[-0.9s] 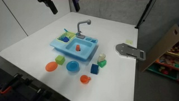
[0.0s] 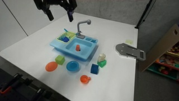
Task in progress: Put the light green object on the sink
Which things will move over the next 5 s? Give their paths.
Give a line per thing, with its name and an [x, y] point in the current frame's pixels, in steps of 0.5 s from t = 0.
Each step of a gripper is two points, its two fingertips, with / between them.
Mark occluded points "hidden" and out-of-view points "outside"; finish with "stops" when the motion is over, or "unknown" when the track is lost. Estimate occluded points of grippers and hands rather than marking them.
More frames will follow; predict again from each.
gripper: [71, 22]/[53, 21] [65, 35]/[49, 33] [61, 45]/[48, 42] [61, 51]/[51, 47] [62, 54]/[53, 50] [61, 55]/[52, 51] [61, 57]/[53, 53] [62, 59]/[54, 56] [63, 61]/[54, 58] [63, 62]/[54, 59] [61, 62]/[56, 60]

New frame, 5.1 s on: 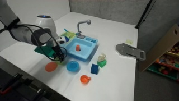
light green cube: [59, 60] [58, 59] [59, 54] [59, 47] [58, 42] [64, 40] [64, 42] stops
gripper: [61, 62]/[56, 60] [59, 62]/[54, 60] [60, 56]/[55, 54] [60, 48]/[55, 46] [59, 43]/[54, 41] [65, 42]/[60, 39] [64, 44]/[59, 42] [64, 44]/[56, 40] [64, 40]/[55, 36] [67, 35]/[58, 32] [63, 25]/[52, 22]

